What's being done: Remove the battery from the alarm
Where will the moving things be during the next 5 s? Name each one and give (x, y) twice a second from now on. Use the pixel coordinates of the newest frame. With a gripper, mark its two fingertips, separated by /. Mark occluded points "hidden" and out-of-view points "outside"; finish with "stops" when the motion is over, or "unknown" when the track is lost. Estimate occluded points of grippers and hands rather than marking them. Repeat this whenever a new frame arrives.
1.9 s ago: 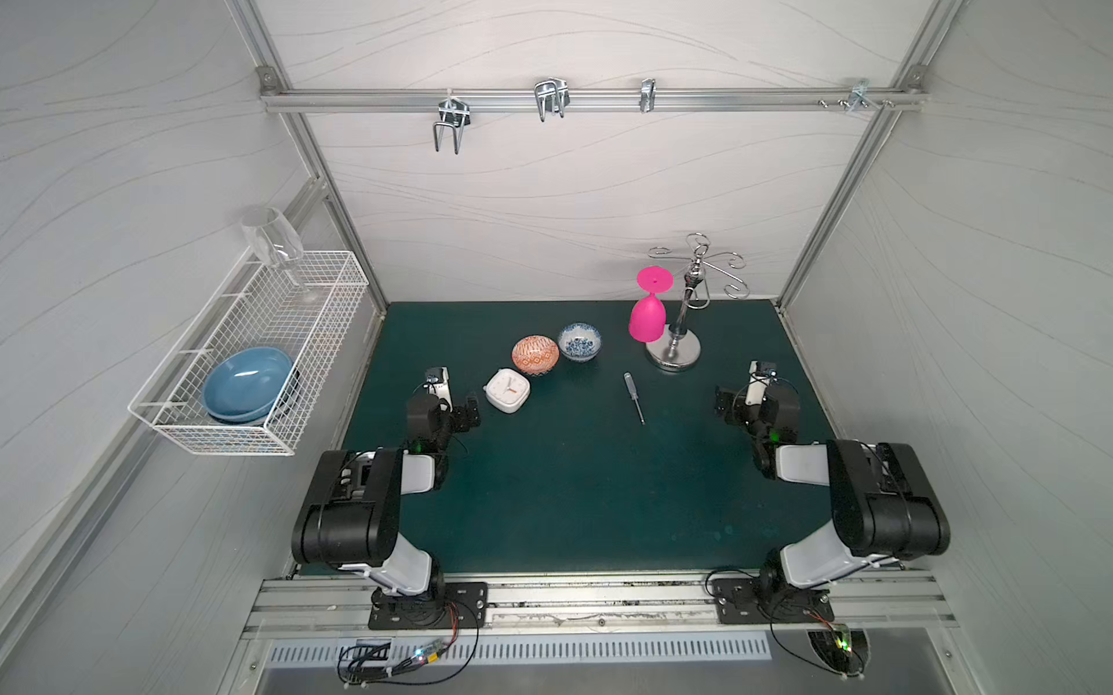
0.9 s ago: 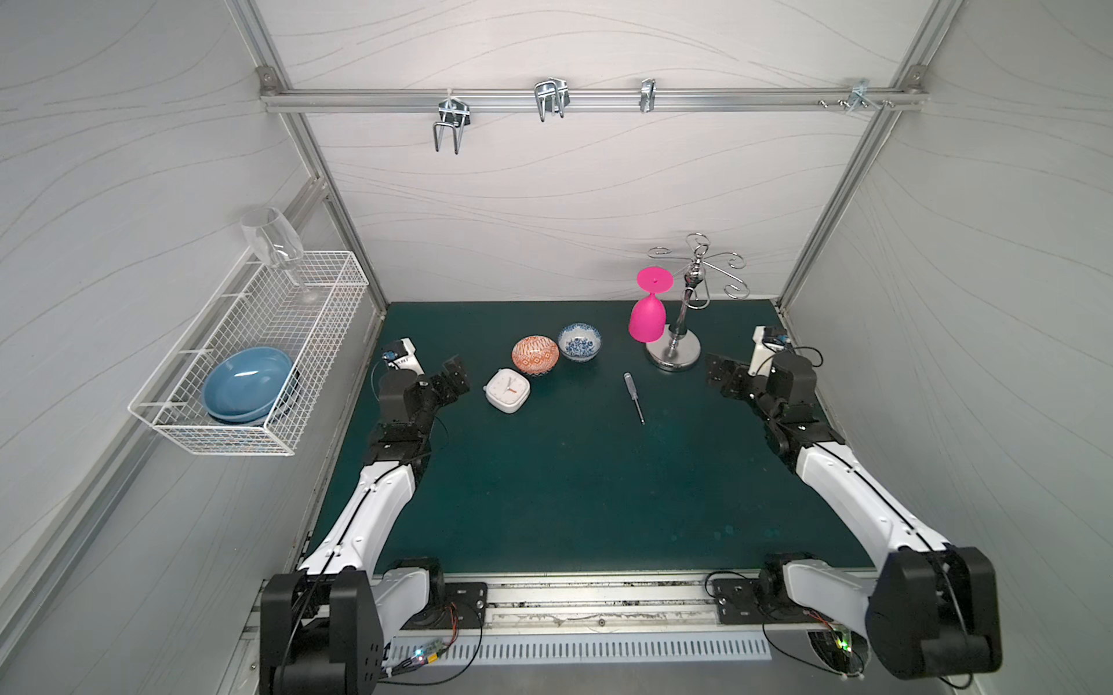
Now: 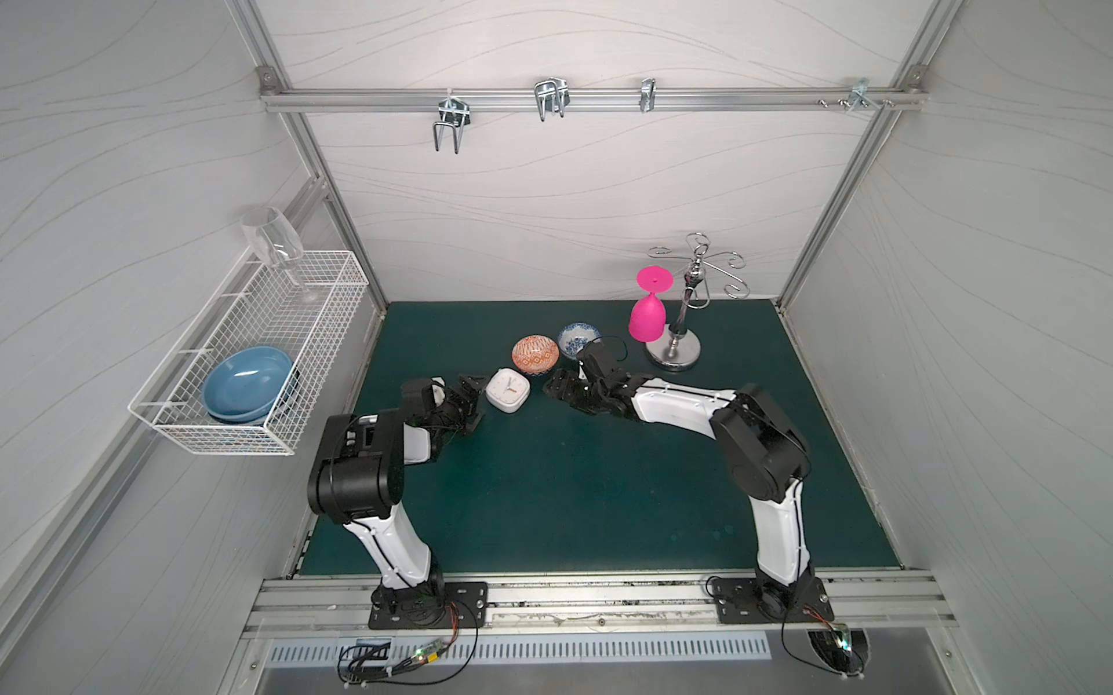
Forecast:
white alarm clock: (506, 389) (506, 389) (506, 389) (508, 389) (513, 394) (560, 407) (608, 430) (623, 437) (624, 432) (649, 412) (639, 409)
left gripper: (480, 379)/(485, 405) (487, 372)/(489, 403) (492, 371)/(494, 401) (506, 375)/(499, 401) (511, 387)/(504, 405) (561, 398)/(557, 417) (608, 420)/(611, 437) (616, 421)/(631, 447) (599, 418)/(631, 457) (577, 421)/(575, 457) (600, 418)/(590, 433)
right gripper: (548, 379)/(548, 396) (529, 375)/(530, 391) (527, 375)/(529, 391) (527, 377)/(529, 391) (532, 381)/(534, 394) (612, 375)/(626, 407) (619, 393)/(647, 437) (622, 411)/(641, 444) (624, 415)/(637, 437) (654, 401)/(662, 419) (647, 401)/(654, 415)

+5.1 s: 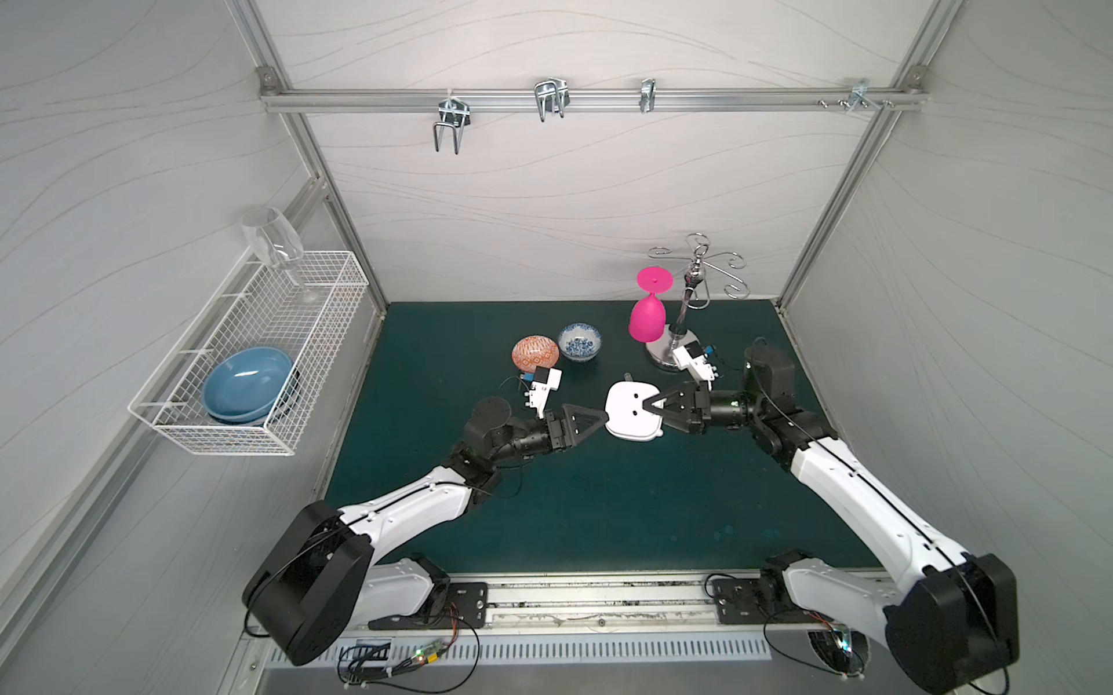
white alarm clock: (633, 410) (624, 420) (613, 432) (605, 456) stops
white battery cover: (647, 410) (638, 419) (628, 430) (616, 454) stops
left gripper: (609, 417)/(602, 426) (623, 415)/(617, 427) (614, 426)/(609, 439) (608, 449)/(603, 461) stops
right gripper: (642, 403)/(649, 415) (633, 414)/(638, 424) (648, 406)/(654, 419) (633, 437)/(641, 451) (613, 449)/(623, 463) (607, 450)/(616, 464) (607, 450)/(615, 464) (605, 450)/(614, 462) (605, 444)/(615, 458) (625, 444)/(630, 460) (646, 449)/(648, 467)

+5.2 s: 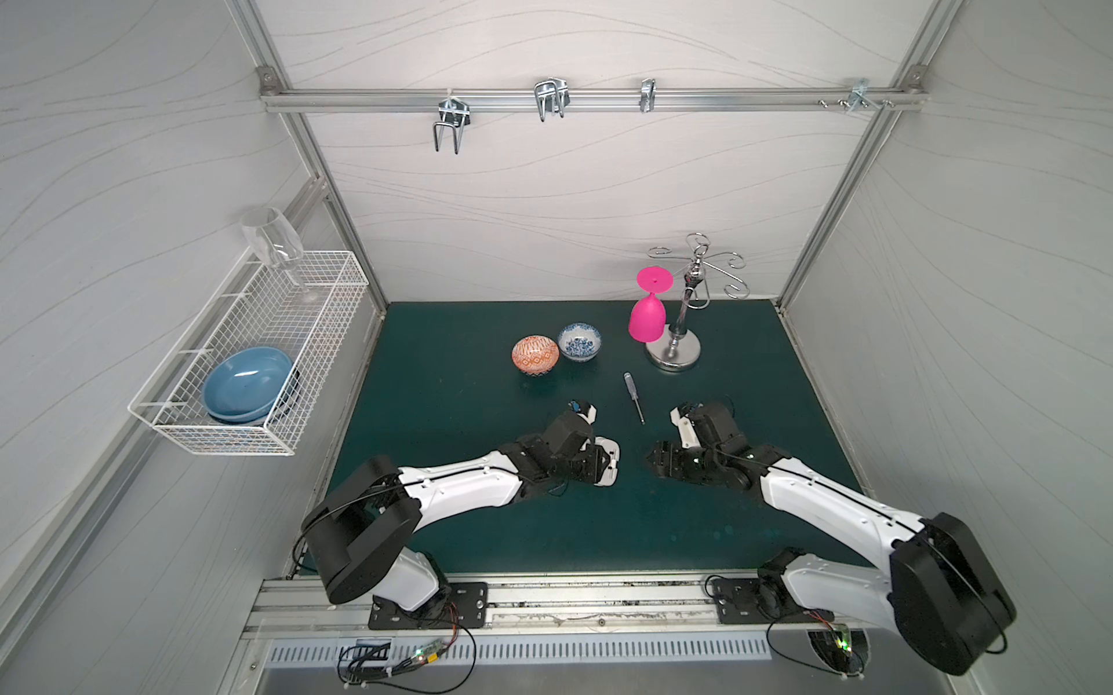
white battery cover: (609, 459) hidden hidden (640, 466) stops
left gripper: (609, 457)/(603, 467) (647, 476)/(640, 485) (622, 462)/(613, 473) (596, 452)/(587, 466) (563, 456)/(559, 473) (574, 482)/(567, 497) (569, 460)/(565, 474) (569, 443)/(565, 460) (558, 443)/(556, 462) (556, 444)/(556, 466) (570, 443)/(569, 465)
right gripper: (652, 452)/(654, 469) (661, 457)/(663, 467) (649, 457)/(651, 467) (635, 451)/(636, 462) (618, 435)/(624, 447) (593, 437)/(605, 446) (600, 460)/(616, 470) (619, 429)/(637, 436) (624, 396)/(641, 398) (630, 389)/(642, 391) (640, 389)/(649, 395)

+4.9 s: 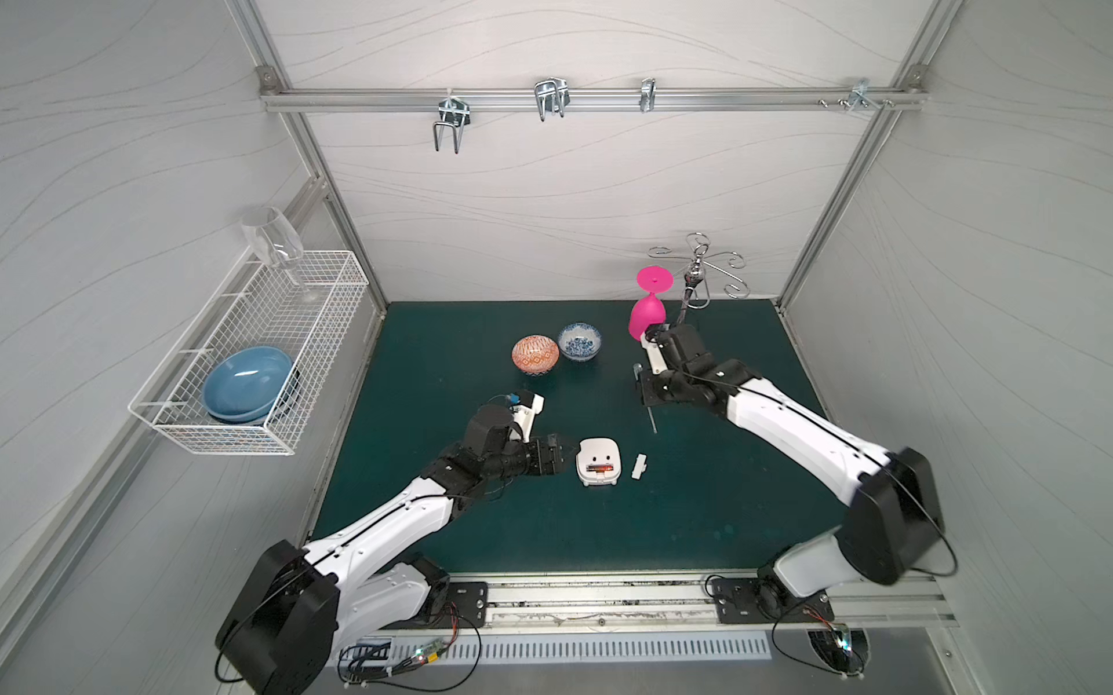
screwdriver with grey handle: (645, 398) (659, 422) (654, 420) (657, 427) (657, 442) (652, 445) (641, 444) stops
left gripper: (560, 443)/(560, 466) (633, 445)/(626, 462) (652, 447)/(649, 459) (650, 453)/(647, 462) (655, 467)/(648, 477) (611, 458)/(606, 475) (567, 448)/(563, 468) (584, 456)/(577, 465) (591, 466)/(583, 469) stops
right gripper: (638, 386)/(647, 391) (654, 410)/(661, 419) (650, 410)/(657, 419) (657, 408)/(663, 417) (652, 420)/(660, 430) (646, 426)/(654, 436) (637, 430)/(644, 440) (621, 430)/(630, 440) (621, 433)/(630, 441) (627, 434)/(635, 444) (634, 436)/(640, 446)

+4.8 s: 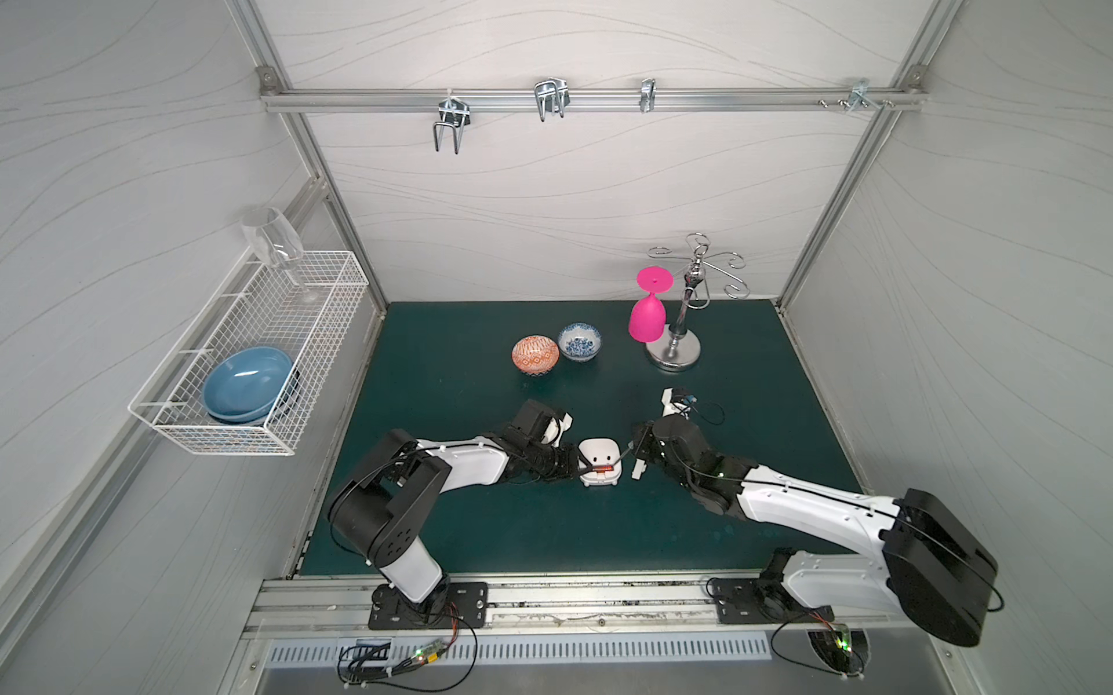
screwdriver with grey handle: (635, 445) (636, 443) (645, 438) (670, 426) (700, 462) (690, 459) stops
right gripper: (633, 436)/(640, 447) (636, 435)/(642, 445) (645, 429)/(650, 440) (671, 417)/(677, 427) (693, 446)/(706, 446) (677, 439)/(698, 439) (662, 422)/(679, 430) (628, 447)/(643, 453) (609, 463)/(622, 469) stops

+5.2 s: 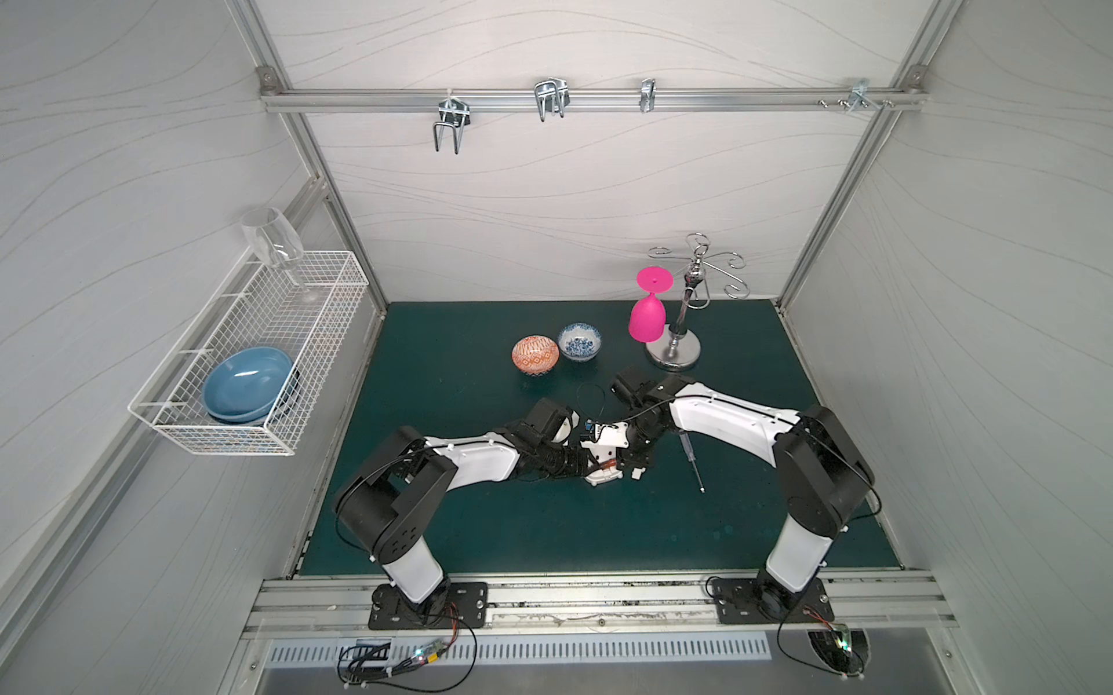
red battery: (609, 464) (628, 451) (647, 437) (661, 432) (659, 444) hidden hidden (659, 447) stops
left gripper: (598, 466)/(590, 473) (594, 457)/(586, 465) (589, 448)/(582, 457) (590, 438)/(583, 449) (601, 420)/(593, 434) (605, 424)/(595, 436) (592, 441)/(583, 451) (585, 450)/(577, 459) stops
right gripper: (610, 460)/(617, 467) (628, 447)/(635, 454) (646, 434)/(653, 441) (658, 425)/(666, 433) (652, 424)/(665, 436) (593, 480)/(609, 485) (593, 459)/(607, 466) (639, 437)/(649, 450) (656, 467)/(663, 481) (642, 464)/(649, 473) (642, 462)/(647, 471)

